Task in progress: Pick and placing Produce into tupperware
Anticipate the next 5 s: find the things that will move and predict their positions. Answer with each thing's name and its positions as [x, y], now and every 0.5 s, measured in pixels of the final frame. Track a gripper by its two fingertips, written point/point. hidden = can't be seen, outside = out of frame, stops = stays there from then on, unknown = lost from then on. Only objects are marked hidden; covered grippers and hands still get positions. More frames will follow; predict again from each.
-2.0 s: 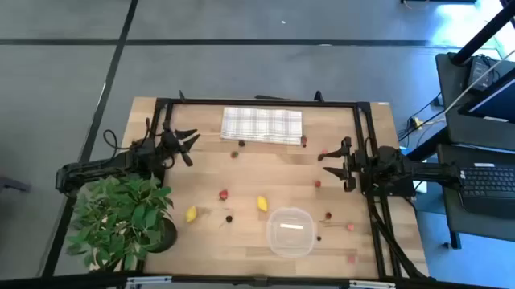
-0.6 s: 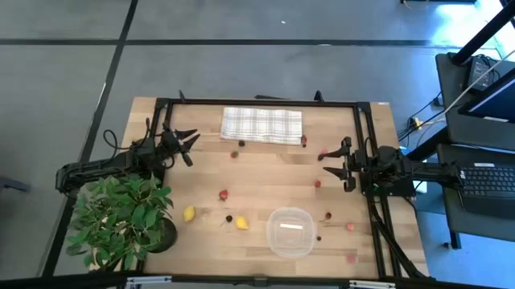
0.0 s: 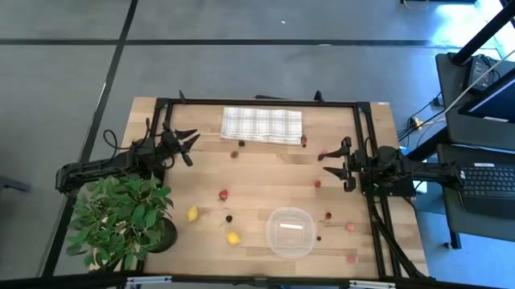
yellow lemon: [233, 238] [232, 252] [231, 266] [230, 275] stops

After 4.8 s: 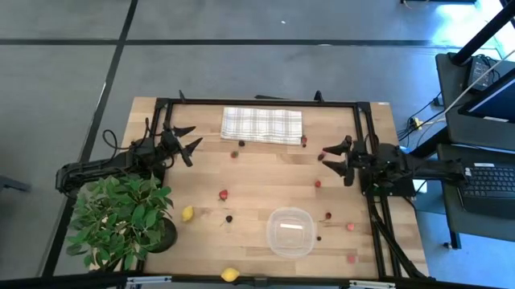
robot's right gripper: [322, 162]/[323, 150] [314, 171]/[317, 159] [312, 184]/[320, 176] [314, 190]/[323, 181] [313, 190]/[321, 181] [312, 190]/[321, 181] [312, 190]/[321, 181] [312, 190]/[321, 181] [313, 190]/[322, 182] stops

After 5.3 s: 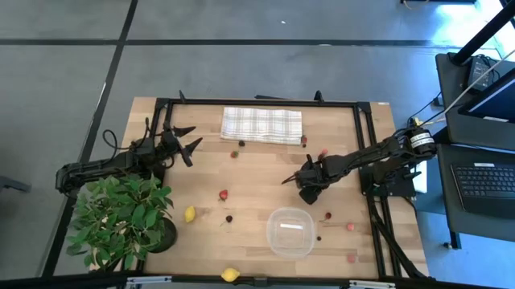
robot's right gripper: [313, 188]/[317, 184] [288, 201]/[290, 195] [282, 226]/[282, 219] [285, 231]/[285, 225] [284, 232]/[285, 224] [284, 232]/[286, 224] [296, 227]/[297, 218] [322, 217]/[325, 209] [328, 221]/[330, 213] stops

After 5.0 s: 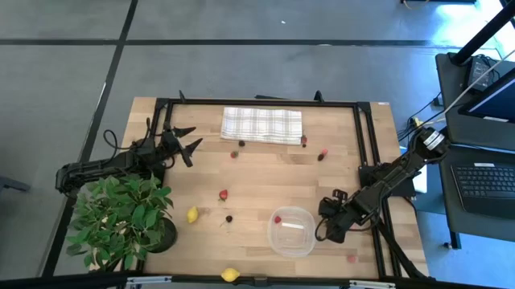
robot's right gripper: [326, 223]/[327, 215] [324, 225]/[326, 217] [325, 223]/[326, 217] [325, 222]/[326, 218] [328, 220]/[328, 216] [298, 220]/[298, 215] [290, 228]/[290, 224] [292, 231]/[292, 226] [292, 231]/[292, 226] [292, 232]/[292, 224] [302, 229]/[302, 221]

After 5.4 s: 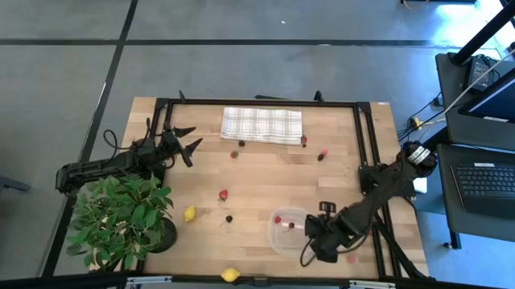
robot's right gripper: [317, 237]/[318, 228] [320, 239]/[322, 230] [319, 240]/[320, 232] [319, 243]/[319, 235] [318, 247]/[319, 239] [318, 246]/[318, 238] [320, 241]/[320, 236] [320, 240]/[320, 237] [320, 239]/[320, 236] [323, 234]/[324, 232] [314, 224]/[314, 221]

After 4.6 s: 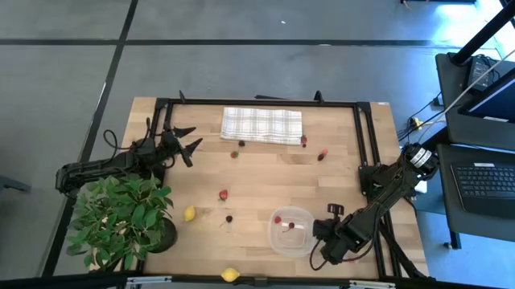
robot's right gripper: [325, 233]/[325, 230] [308, 223]/[308, 220] [299, 225]/[298, 222] [299, 227]/[298, 225] [298, 229]/[297, 224] [298, 229]/[297, 224] [298, 229]/[297, 224] [299, 230]/[298, 222] [311, 225]/[312, 215] [338, 219]/[346, 214] [346, 227]/[355, 224]

